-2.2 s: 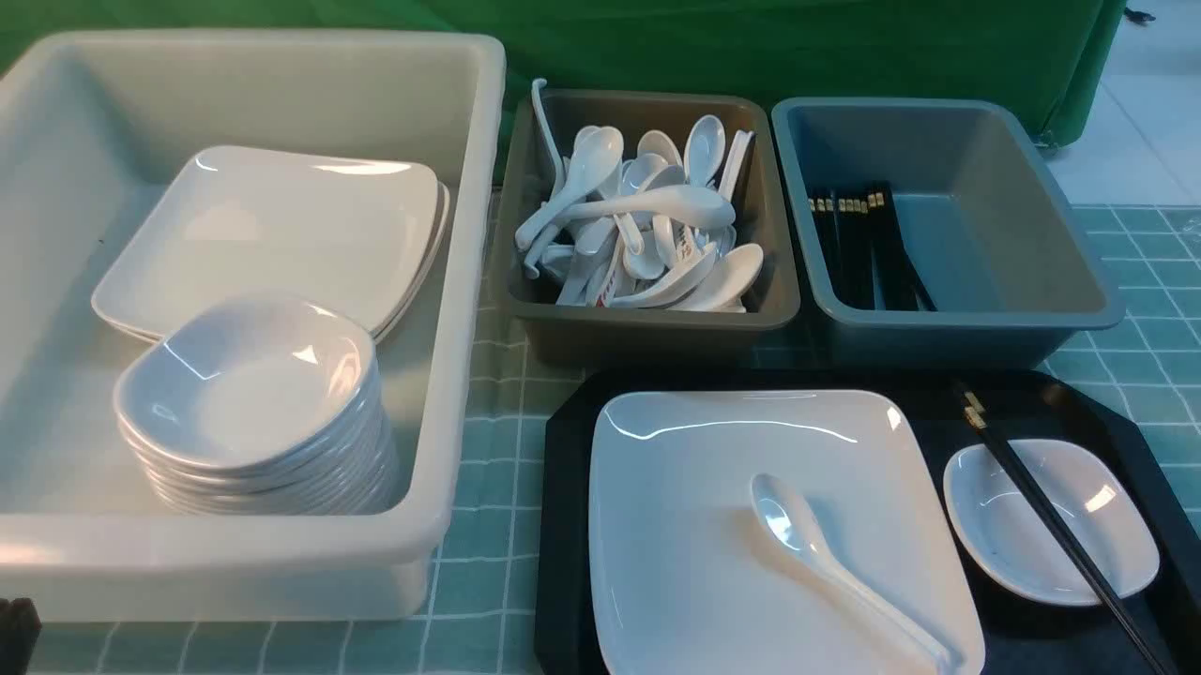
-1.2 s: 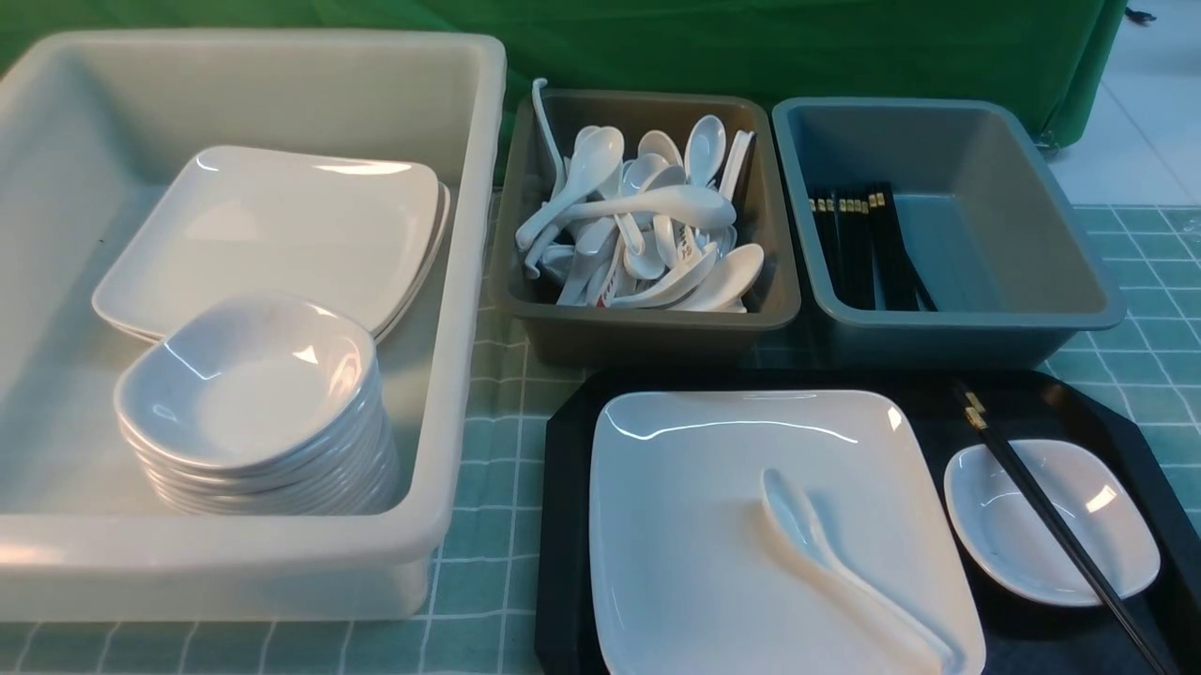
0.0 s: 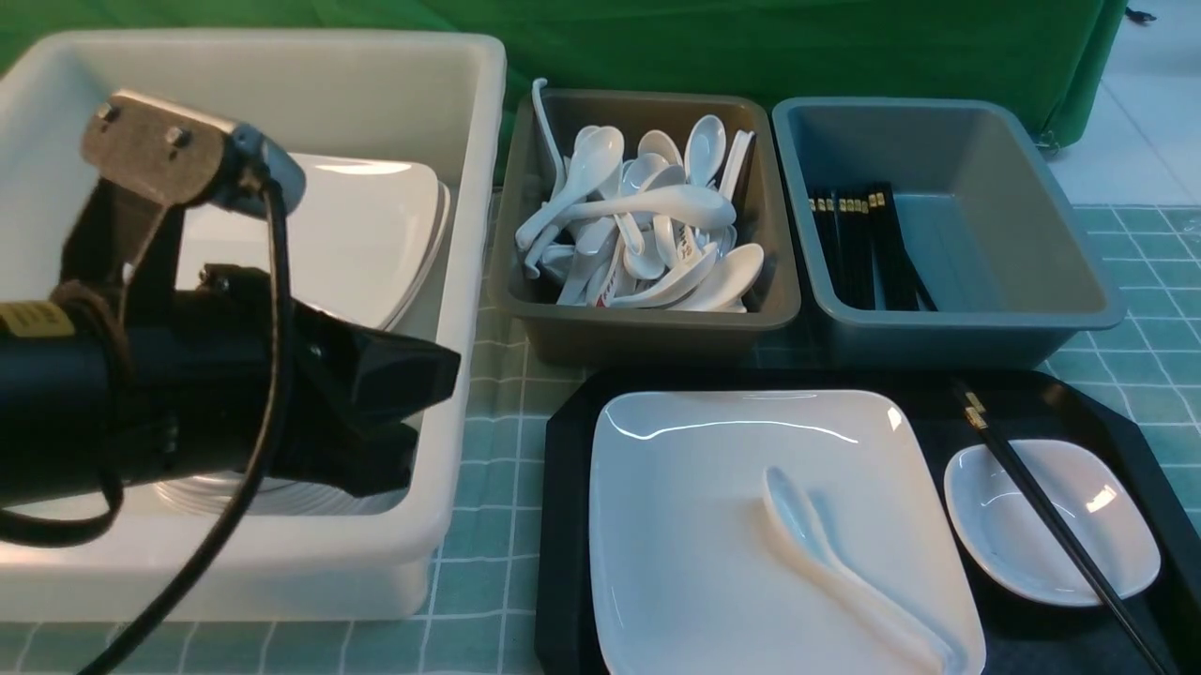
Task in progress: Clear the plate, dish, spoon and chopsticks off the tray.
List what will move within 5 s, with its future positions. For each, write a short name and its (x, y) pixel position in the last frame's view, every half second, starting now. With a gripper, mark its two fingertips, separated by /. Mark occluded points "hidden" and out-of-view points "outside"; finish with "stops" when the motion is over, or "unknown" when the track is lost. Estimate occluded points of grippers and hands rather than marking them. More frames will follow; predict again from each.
black chopsticks: (1062, 531) (1062, 531) (1062, 531) (1062, 531) (1062, 527) (1048, 473) (976, 224) (904, 216) (874, 248) stops
robot's left gripper: (435, 367)/(438, 368) (427, 356)/(429, 358) (386, 356)/(389, 358) (349, 370)/(352, 373) (345, 371)/(348, 374) (322, 365)/(324, 368) (303, 292)/(307, 295) (316, 312)/(319, 315) (312, 314)/(315, 317) (317, 324)/(320, 327) (319, 330)/(322, 333)
robot's right gripper: outside outside (1075, 546)/(1120, 525) (1017, 513)/(1071, 497) (1028, 531)/(1044, 526) (1036, 527)/(1049, 514) (945, 154)/(962, 153) (921, 179)/(972, 181) (908, 413)/(941, 392) (865, 607)/(909, 567) (857, 605)/(888, 577)

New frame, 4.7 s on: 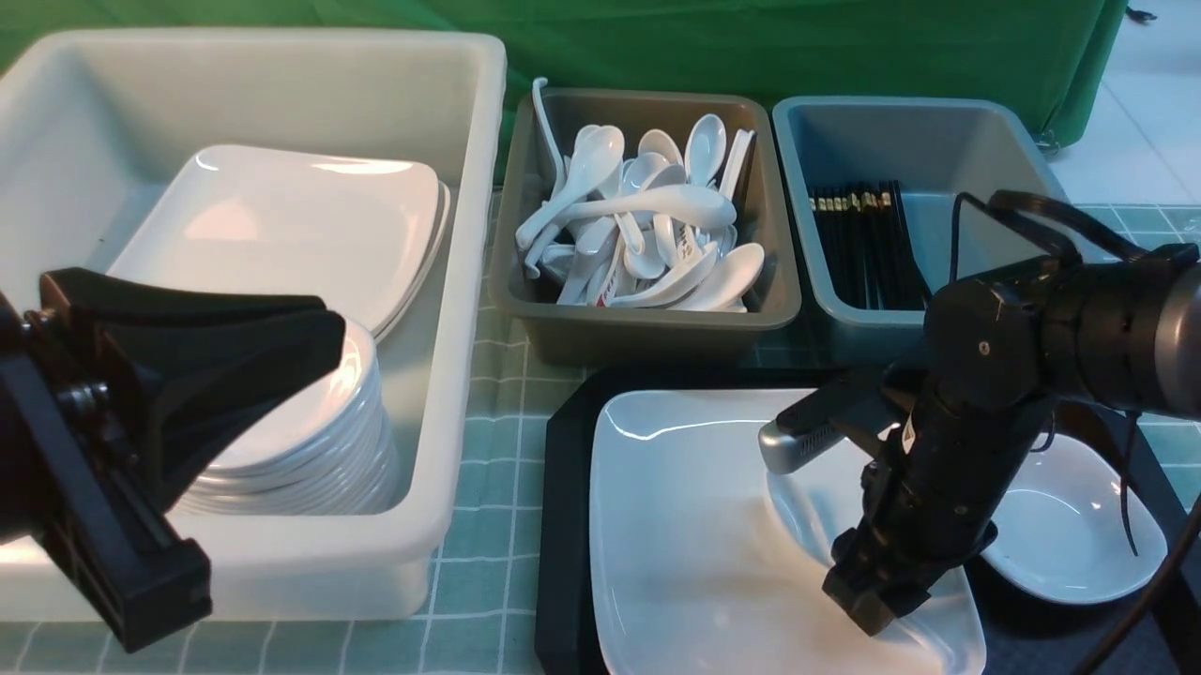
white soup spoon: (848, 566) (858, 566) (782, 371) (706, 176) (702, 178) (700, 178) (700, 178) hidden hidden hidden (700, 178)
small white dish: (1057, 518) (1057, 518) (1057, 518) (1057, 518) (1057, 518) (1057, 518) (1057, 518) (871, 325) (461, 230) (297, 296) (247, 362)
robot's left gripper: (319, 329)/(322, 332) (319, 332)/(322, 334) (309, 302)/(312, 305) (310, 303)/(313, 306) (348, 350)/(351, 353) (350, 356)/(353, 359) (355, 377)/(358, 380) (342, 380)/(345, 383) outside outside outside
robot's right gripper: (855, 617)/(899, 578) (876, 608)/(889, 597) (776, 250)/(785, 246) (694, 198)/(747, 194) (958, 289)/(981, 274) (1013, 606)/(1053, 545) (994, 613)/(1017, 565) (1035, 441)/(1041, 432) (372, 271)/(374, 257) (266, 381)/(267, 364) (369, 388)/(394, 284)

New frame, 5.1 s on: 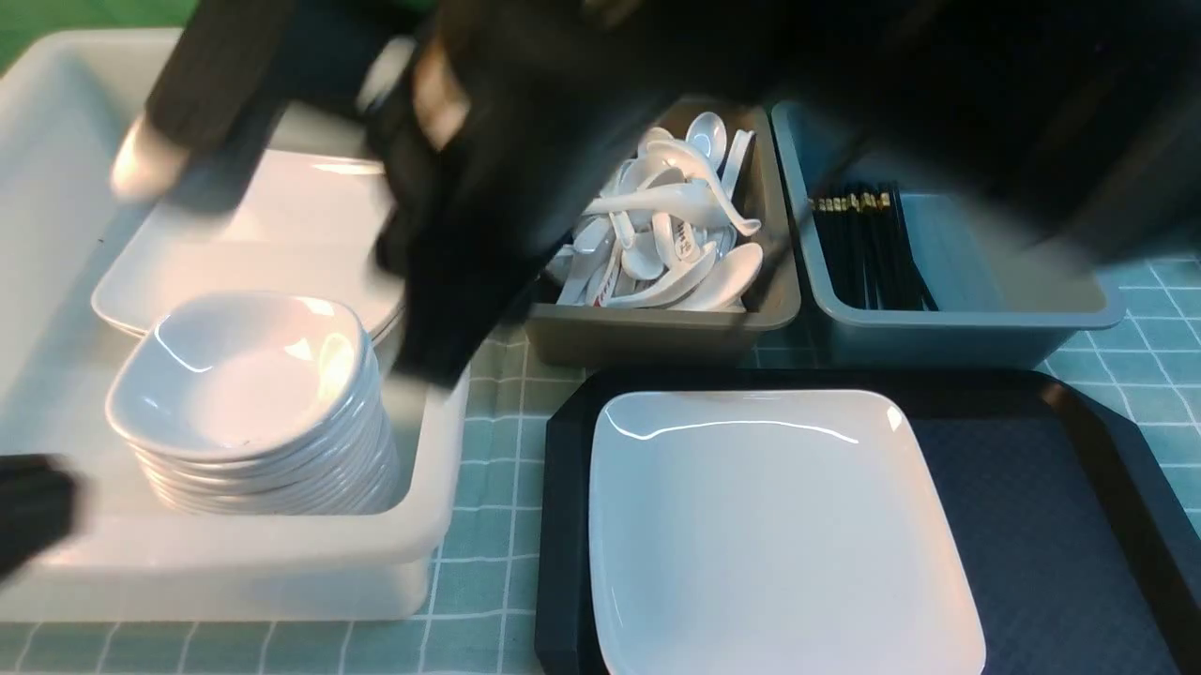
white square plate: (779, 540) (779, 540) (779, 540) (780, 537) (781, 534) (783, 531) (800, 499) (854, 366) (394, 71) (236, 202) (236, 202)
robot's left gripper: (40, 494)/(43, 498) (550, 639)/(551, 641) outside (658, 660)/outside (662, 646)/outside (672, 665)/outside (769, 619)/(768, 626) (768, 406)/(767, 416) (339, 95)/(342, 104) (273, 186)/(276, 192) (294, 218)/(297, 223)
robot's right gripper: (430, 304)/(455, 230) (995, 369)/(1000, 363) outside outside outside outside outside outside outside (1139, 284)/(1148, 275) (1141, 319)/(1150, 310)

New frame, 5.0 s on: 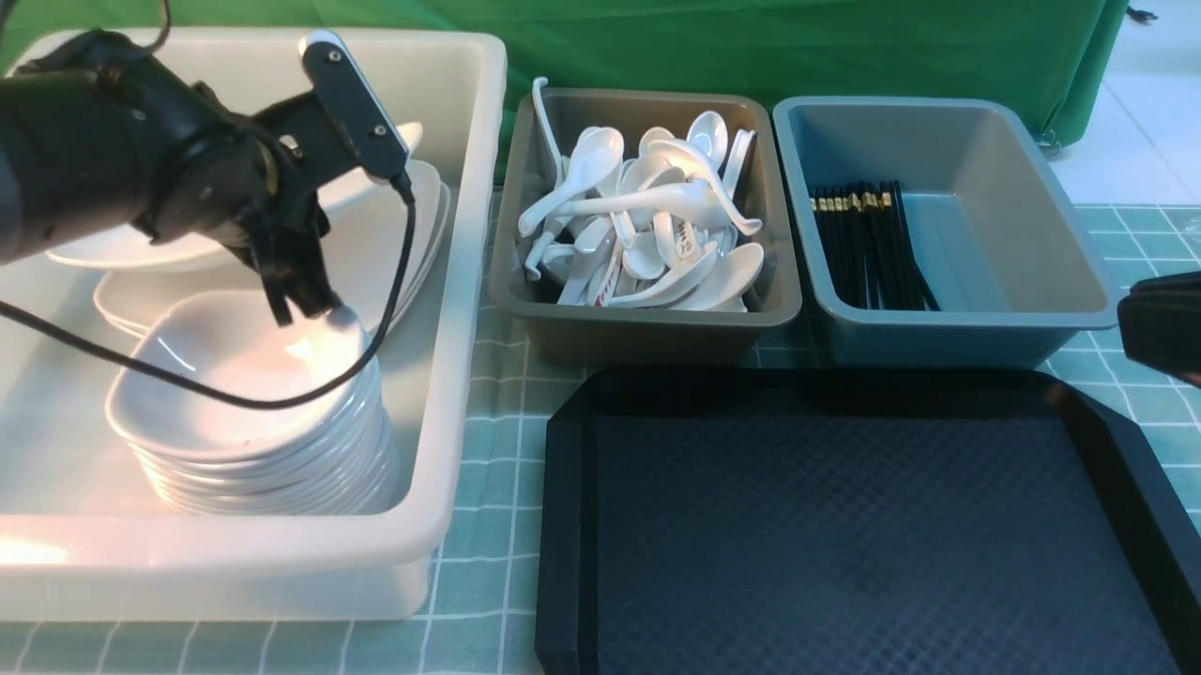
white square plate: (236, 202) (259, 221) (267, 240) stops
robot's left gripper: (294, 218)/(297, 223) (297, 194)/(328, 239) (306, 212)/(343, 255) (331, 129)/(371, 161) (92, 184)/(94, 185) (125, 391)/(127, 392) (147, 421)/(149, 422) stops
robot's right gripper: (1141, 319)/(1150, 310) (1139, 344)/(1148, 335) (1135, 368)/(1147, 356) (1140, 384)/(1152, 372) (1162, 433)/(1174, 421) (1161, 433)/(1175, 420) outside outside outside stops

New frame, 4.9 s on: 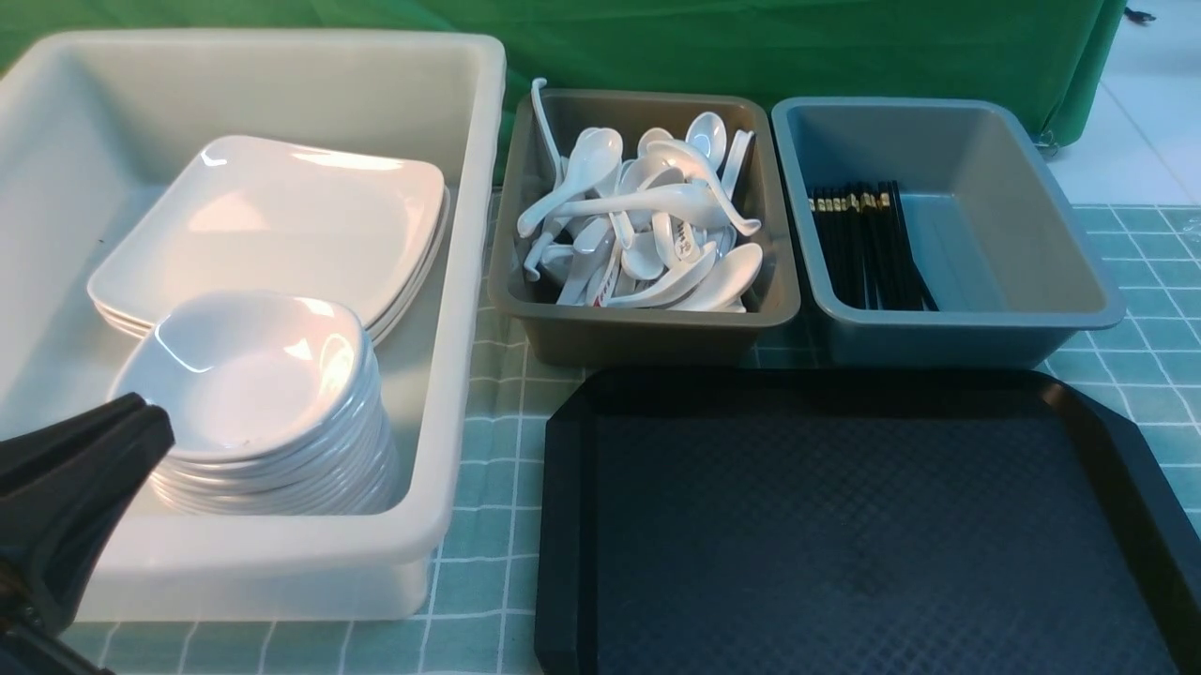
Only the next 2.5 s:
robot's left gripper: (147, 423)/(150, 425) (159, 444)/(162, 446) (8, 486)/(12, 487) (18, 617)/(22, 617) stops

